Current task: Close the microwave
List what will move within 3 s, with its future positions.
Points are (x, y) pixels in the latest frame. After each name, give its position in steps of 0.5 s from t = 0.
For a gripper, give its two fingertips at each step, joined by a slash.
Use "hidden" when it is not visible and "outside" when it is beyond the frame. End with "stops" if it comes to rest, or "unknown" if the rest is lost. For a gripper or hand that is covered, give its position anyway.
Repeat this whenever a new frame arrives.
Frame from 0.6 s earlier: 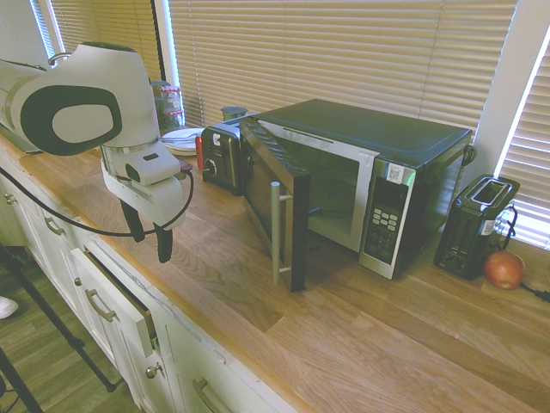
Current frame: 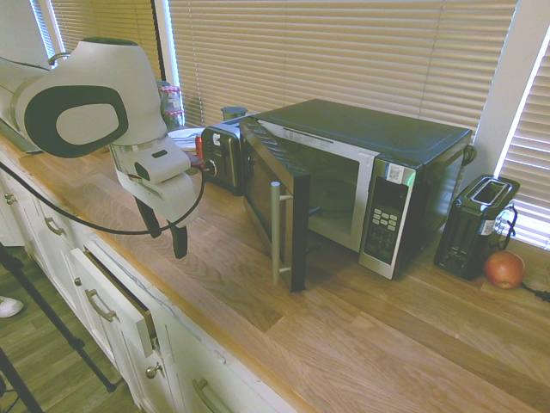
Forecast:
microwave door: (272, 200) (272, 200) (277, 199) (289, 196) (303, 188) stops
gripper: (186, 247)/(164, 229) (220, 218)/(198, 202) (258, 184)/(235, 169) (297, 184)/(272, 168) (328, 172)/(302, 159) (331, 168)/(304, 156) (266, 175)/(241, 162)

